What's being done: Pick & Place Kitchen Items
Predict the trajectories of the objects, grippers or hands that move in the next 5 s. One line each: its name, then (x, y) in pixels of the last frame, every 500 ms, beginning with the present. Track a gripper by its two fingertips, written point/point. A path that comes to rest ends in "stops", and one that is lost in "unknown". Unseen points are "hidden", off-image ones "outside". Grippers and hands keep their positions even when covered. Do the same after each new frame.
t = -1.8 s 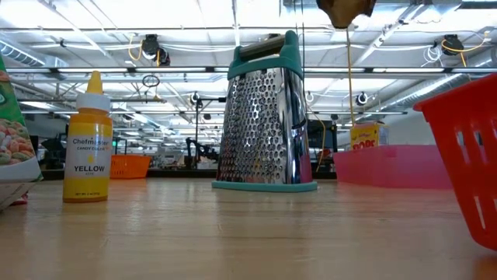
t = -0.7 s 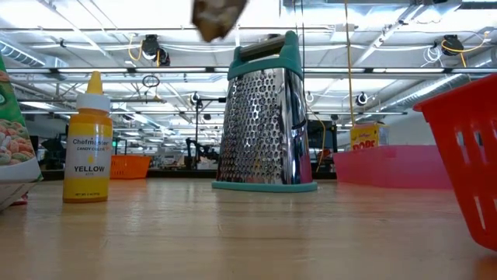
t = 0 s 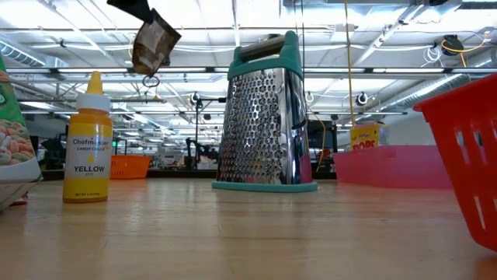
brown snack packet: (155, 43) (129, 86) (126, 113) (126, 135) (133, 146) (134, 151) (131, 150) stops
robot's left gripper: (152, 24)/(152, 24) (127, 69)/(127, 69) (132, 101)/(132, 101) (129, 117)/(129, 117) (133, 124)/(133, 124) (142, 133)/(145, 132) (145, 129)/(154, 127) (157, 97)/(165, 92) (166, 81)/(173, 74) (166, 75)/(173, 68) (165, 72)/(172, 65)
robot's right gripper: outside outside outside outside (350, 13)/(350, 13) (349, 15)/(349, 15) (349, 15)/(349, 15) (368, 9)/(368, 10) (468, 18)/(445, 35) outside outside

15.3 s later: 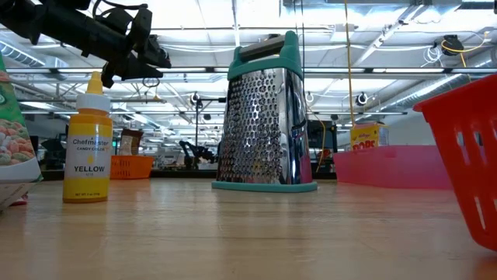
small red box: hidden hidden hidden (385, 15) (325, 0) (276, 0) (252, 0) hidden hidden hidden hidden
robot's left gripper: (164, 74)/(171, 66) (164, 74)/(171, 66) (172, 66)/(177, 56) (177, 54)/(181, 42) (181, 21)/(179, 4) outside outside outside outside outside outside
robot's right gripper: outside outside outside/(466, 73) (396, 14)/(377, 16) outside outside outside outside outside outside outside

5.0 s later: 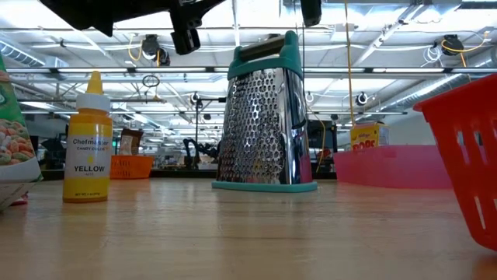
small red box: hidden hidden hidden hidden hidden (159, 9) (133, 40) (106, 71) (98, 93) (108, 113) (114, 132)
robot's left gripper: outside outside outside outside outside (158, 8)/outside (132, 44)/(142, 37) (105, 64)/(117, 62) (97, 87)/(110, 88) (105, 106)/(118, 107) (119, 121)/(130, 122)
robot's right gripper: outside outside (245, 2)/outside (246, 3)/outside (265, 29)/(262, 3) (264, 31)/(264, 10) (266, 11)/outside outside outside outside outside

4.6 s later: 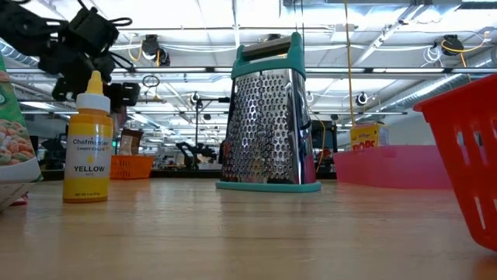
brown snack packet: (130, 149) (132, 150) (135, 151) (136, 152) (141, 152) (148, 153) stops
small red box: (110, 117) (115, 135) (120, 150) (123, 153) (122, 156) (118, 160) stops
robot's left gripper: (110, 109)/(122, 110) (120, 125)/(132, 127) (127, 134)/(138, 135) (129, 135)/(140, 136) (130, 134)/(147, 135) (136, 136)/(153, 136) (167, 106)/(176, 101) (171, 71)/(164, 55) (147, 41)/(124, 12) (84, 15)/outside (33, 32)/outside

